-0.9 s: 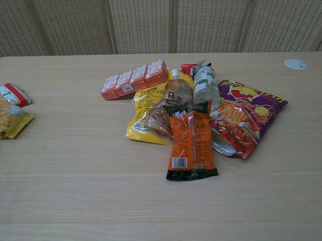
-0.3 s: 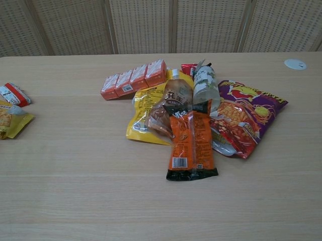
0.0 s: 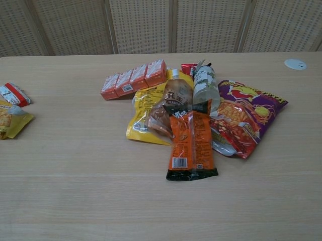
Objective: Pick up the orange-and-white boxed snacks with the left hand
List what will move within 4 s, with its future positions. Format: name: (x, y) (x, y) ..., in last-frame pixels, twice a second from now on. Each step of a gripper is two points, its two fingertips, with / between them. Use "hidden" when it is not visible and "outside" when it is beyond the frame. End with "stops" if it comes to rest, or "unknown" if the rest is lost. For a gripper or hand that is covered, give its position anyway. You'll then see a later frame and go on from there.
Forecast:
orange-and-white boxed snack pack: (134, 80) (134, 80) (134, 80) (134, 80) (133, 80) (128, 81) (122, 72) (115, 38) (111, 20)
brown peanut spout pouch: (170, 108) (170, 108) (170, 108) (170, 108) (169, 109) (165, 112) (162, 115) stops
left gripper: outside (80, 51)/(102, 12) (116, 70)/(132, 35) (132, 85)/(146, 52) (139, 93)/(152, 62) (135, 93)/(149, 64) (130, 81)/(142, 53) (122, 44)/(133, 19) (118, 24)/(128, 0)

